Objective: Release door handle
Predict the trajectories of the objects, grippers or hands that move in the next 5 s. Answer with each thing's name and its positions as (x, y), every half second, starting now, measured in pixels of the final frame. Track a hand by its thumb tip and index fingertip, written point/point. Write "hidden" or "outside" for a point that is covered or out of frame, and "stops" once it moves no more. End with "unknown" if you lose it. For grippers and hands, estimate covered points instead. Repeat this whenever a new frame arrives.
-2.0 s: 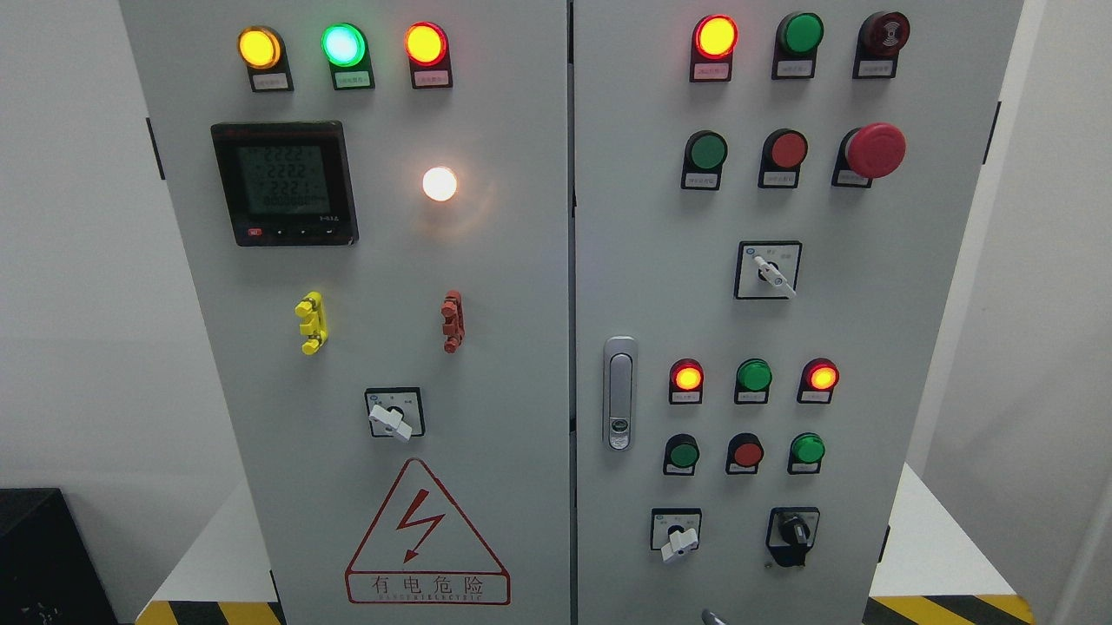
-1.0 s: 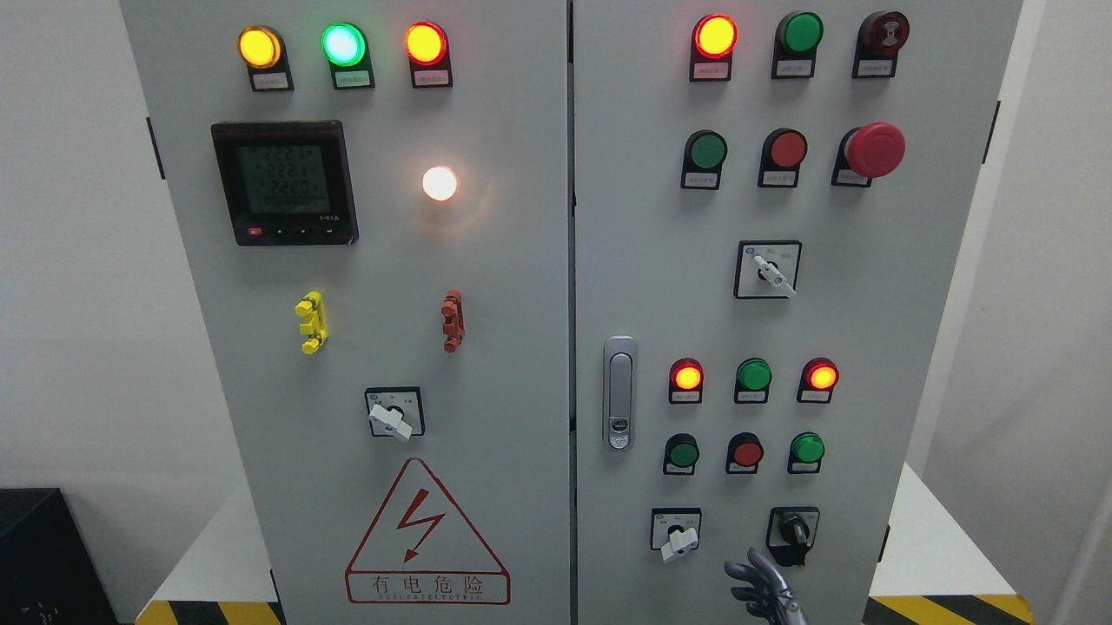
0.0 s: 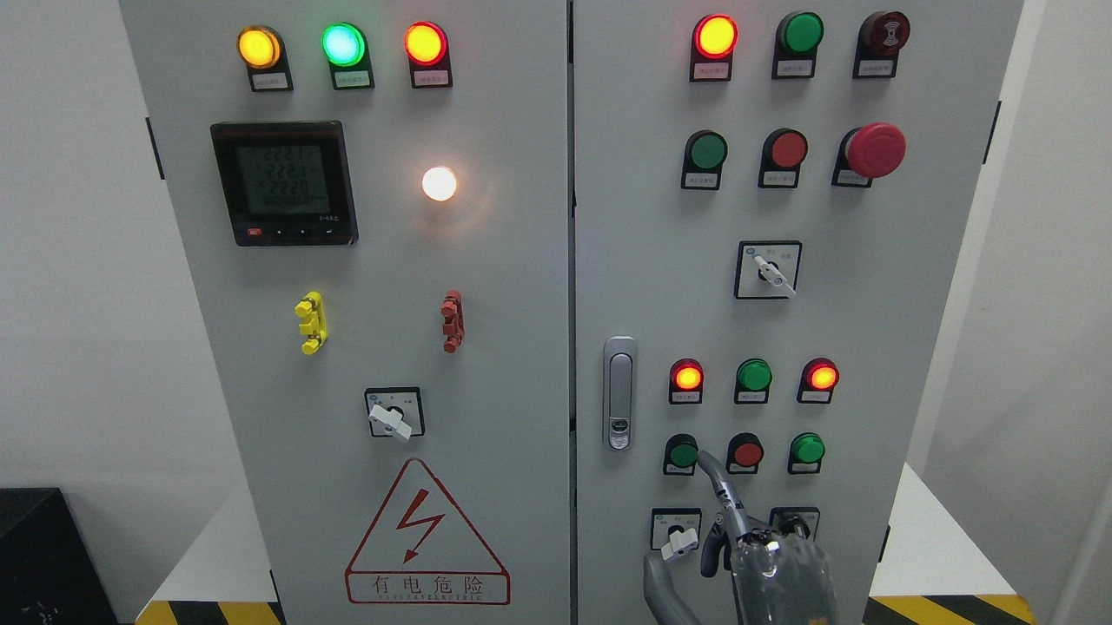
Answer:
five-fingered robot hand: (653, 557)/(702, 457) (620, 562)/(660, 457) (602, 542)/(634, 439) (596, 532)/(626, 432) (594, 524)/(623, 427) (592, 516)/(620, 422) (591, 517)/(620, 422) (591, 521)/(620, 424) (592, 523)/(620, 424) (591, 527)/(620, 427) (591, 533)/(620, 430)

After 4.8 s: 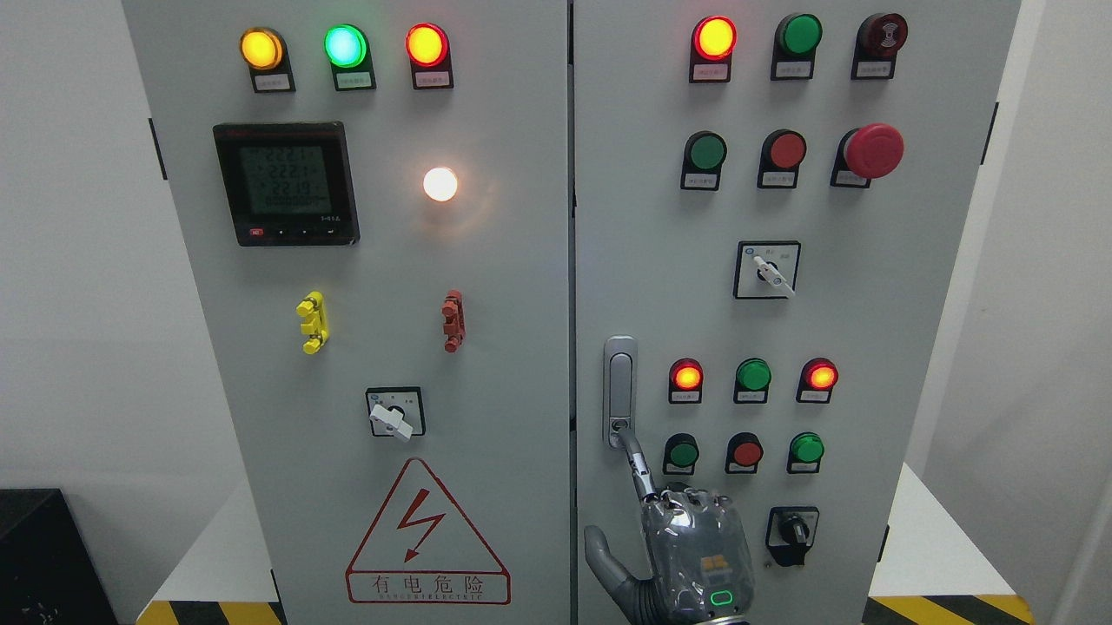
five-fingered robot hand: (591, 531)/(620, 429) (591, 536)/(620, 432) (591, 540)/(620, 436) (590, 543)/(619, 439) (589, 542)/(619, 443) (590, 539)/(621, 449) (596, 538)/(633, 478) (601, 523)/(651, 500) (603, 484)/(660, 468) (602, 451)/(663, 438) (596, 440)/(658, 429)

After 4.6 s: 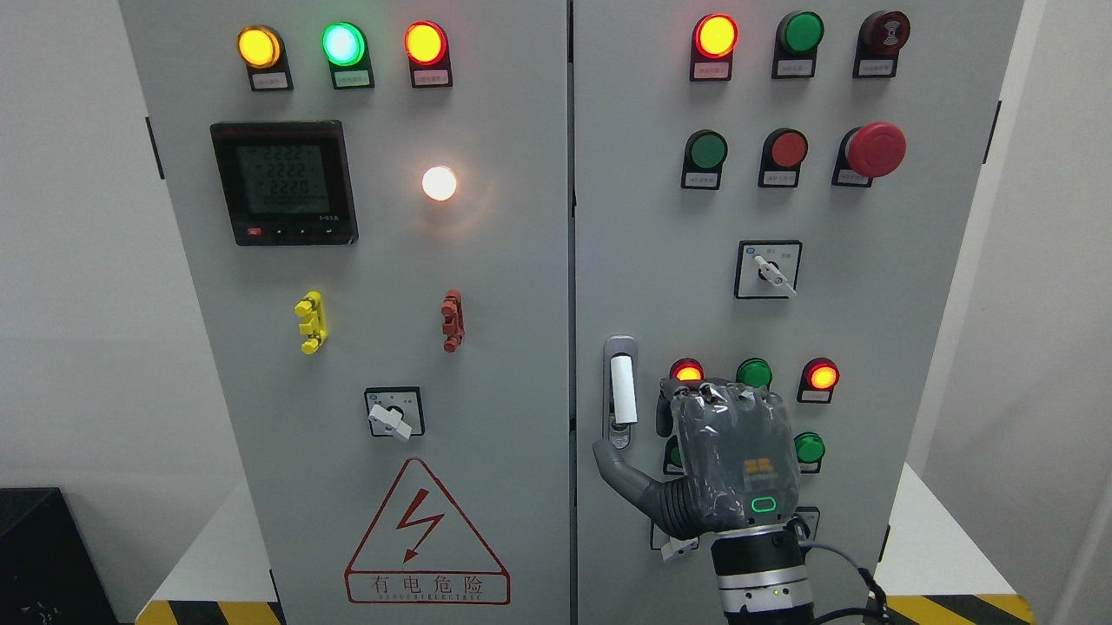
five-fingered robot hand: (601, 444)/(664, 432) (595, 439)/(656, 428) (589, 434)/(649, 424) (588, 429)/(647, 422) (596, 425)/(652, 423) (603, 424)/(658, 425) (608, 424)/(664, 426) (612, 424)/(669, 427) stops

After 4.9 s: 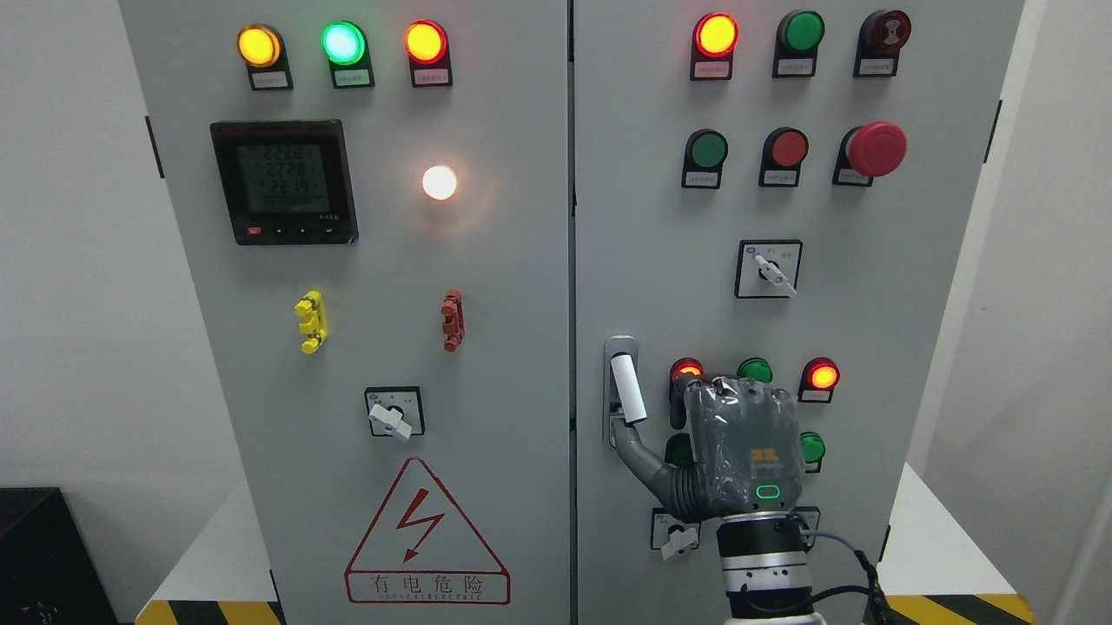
five-fingered robot hand: (619, 422)/(678, 425) (624, 422)/(682, 426) (630, 422)/(687, 427) (636, 422)/(692, 427) (640, 420)/(694, 426) (645, 417)/(697, 423) (650, 410)/(703, 417) (656, 402)/(709, 410) (661, 398)/(713, 405) stops

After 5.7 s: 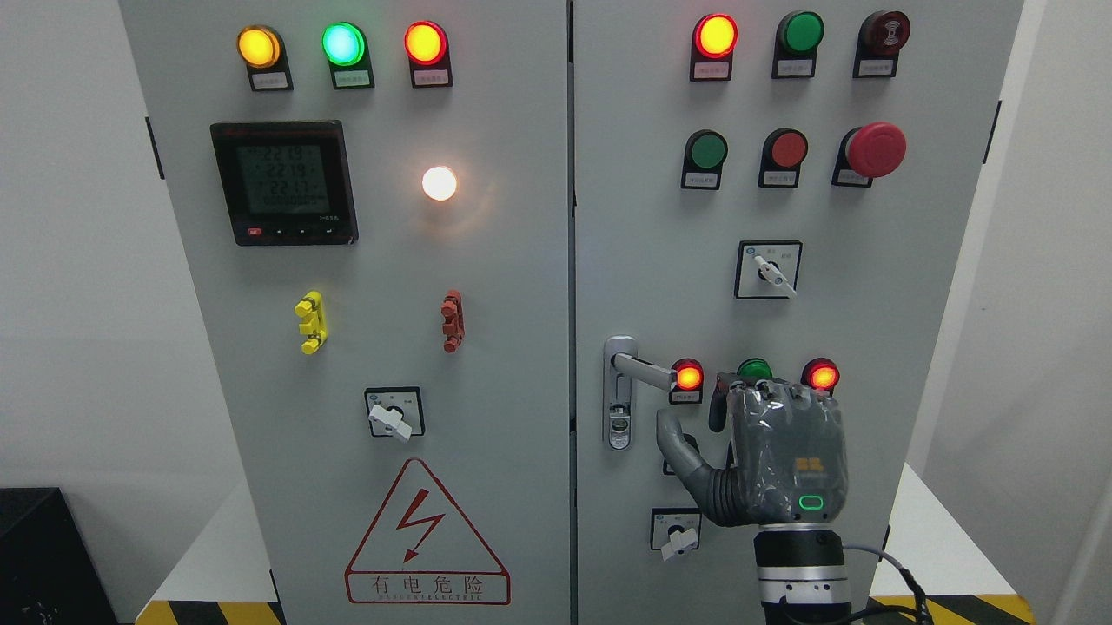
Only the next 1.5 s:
five-fingered robot hand: (664, 413)/(716, 429) (696, 437)/(755, 410) (728, 461)/(793, 392) (761, 484)/(832, 373)

